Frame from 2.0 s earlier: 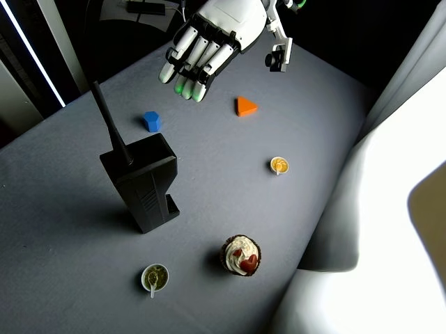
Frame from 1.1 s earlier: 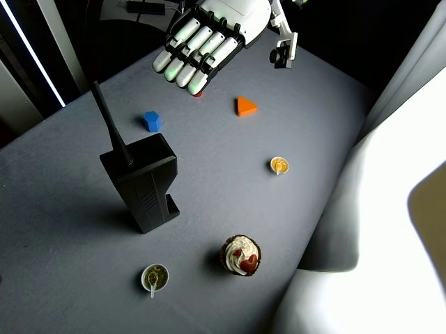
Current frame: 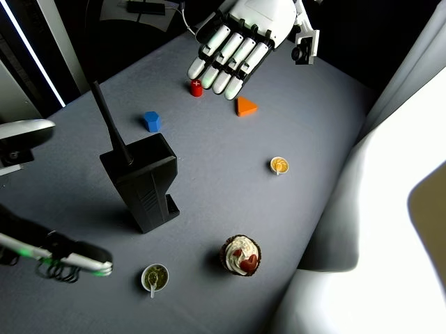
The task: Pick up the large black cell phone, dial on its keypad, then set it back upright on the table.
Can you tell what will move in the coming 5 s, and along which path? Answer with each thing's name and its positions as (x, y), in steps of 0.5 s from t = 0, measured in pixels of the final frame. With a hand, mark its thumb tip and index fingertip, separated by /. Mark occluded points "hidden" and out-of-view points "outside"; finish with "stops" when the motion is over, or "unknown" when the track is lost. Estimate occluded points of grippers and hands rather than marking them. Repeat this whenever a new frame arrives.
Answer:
large black cell phone: (142, 178) (142, 178) (142, 178) (142, 178) (140, 178) (105, 181) (61, 186) (28, 194) (34, 181) (43, 169) (54, 157)
left robot hand: (54, 127)/(111, 260) (94, 121)/(148, 233) (109, 135)/(162, 245) (126, 138)/(179, 230) (137, 140)/(183, 180) (103, 138)/(155, 170) (57, 135)/(120, 170) (7, 136)/(68, 168) (14, 126)/(78, 155) (23, 114)/(90, 139) (32, 101)/(103, 121)
right robot hand: (218, 58)/(191, 77) (213, 55)/(183, 75) (211, 55)/(181, 74) (216, 57)/(187, 76) (217, 56)/(190, 75) (216, 58)/(185, 72) (216, 59)/(178, 68) (224, 68)/(178, 74) (236, 80)/(187, 91) (233, 95)/(181, 111) (221, 112)/(166, 134)

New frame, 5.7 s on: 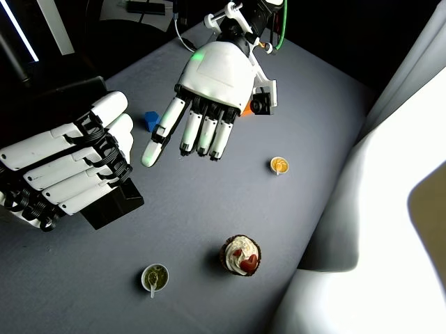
large black cell phone: (68, 140) (64, 142) (62, 143) (61, 144) (60, 144) (58, 158) (64, 173) (74, 182) (84, 195) (98, 199) (110, 201)
left robot hand: (45, 83)/(121, 95) (43, 84)/(120, 94) (42, 85)/(119, 94) (41, 86)/(118, 95) (41, 87)/(117, 96) (40, 99)/(115, 118) (51, 116)/(123, 146) (65, 131)/(132, 162) (78, 149)/(139, 185) (97, 158)/(149, 193) (115, 164)/(158, 197)
right robot hand: (203, 136)/(146, 165) (190, 140)/(113, 141) (184, 143)/(94, 128) (190, 144)/(97, 134) (195, 146)/(100, 140) (203, 129)/(125, 137) (210, 92)/(157, 102) (205, 75)/(160, 74) (198, 71)/(157, 62) (205, 74)/(172, 68) (216, 78)/(193, 79)

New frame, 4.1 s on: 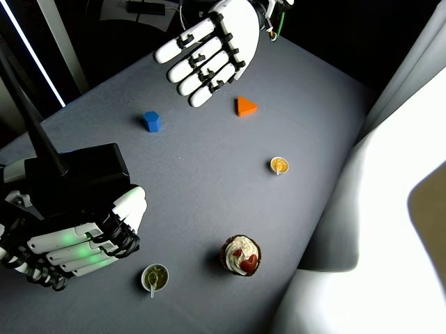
large black cell phone: (86, 198) (101, 200) (110, 201) stops
left robot hand: (80, 152)/(141, 189) (101, 159)/(152, 194) (115, 164)/(158, 197) (116, 165)/(159, 198) stops
right robot hand: (197, 70)/(157, 59) (207, 75)/(176, 70) (218, 78)/(197, 82) (229, 77)/(220, 97) (234, 76)/(231, 104) (232, 74)/(226, 102) (229, 72)/(221, 100) (227, 72)/(217, 99) (225, 71)/(212, 98) stops

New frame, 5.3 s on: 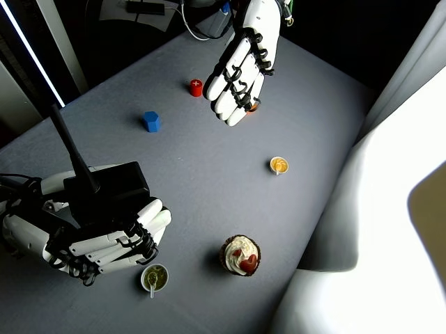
large black cell phone: (111, 205) (108, 208) (108, 210) (103, 216) (96, 219) (90, 223) (89, 223) (88, 217) (87, 215) (83, 215) (79, 214)
left robot hand: (117, 168)/(159, 200) (116, 172)/(158, 205) (120, 173)/(161, 210) (127, 177)/(162, 225) (125, 178)/(160, 233) (118, 179)/(153, 244) (113, 175)/(150, 255) (106, 165)/(145, 267) (100, 159)/(143, 277) (74, 150)/(138, 286) (33, 137)/(131, 293)
right robot hand: (223, 71)/(209, 98) (219, 70)/(202, 96) (218, 70)/(201, 96) (215, 70)/(197, 96) (213, 70)/(194, 95) (210, 70)/(189, 95) (211, 69)/(190, 94) (212, 68)/(192, 94) (213, 67)/(193, 92) stops

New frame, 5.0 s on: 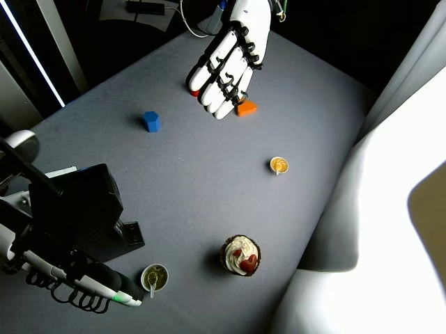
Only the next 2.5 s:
left robot hand: (33, 137)/(131, 293) (3, 141)/(128, 299) (2, 139)/(127, 295) (2, 163)/(105, 277) (2, 186)/(83, 259) (1, 200)/(70, 248)
right robot hand: (213, 65)/(192, 89) (213, 65)/(192, 89) (213, 65)/(192, 89) (210, 67)/(188, 91) (208, 68)/(185, 93) (206, 69)/(183, 94)

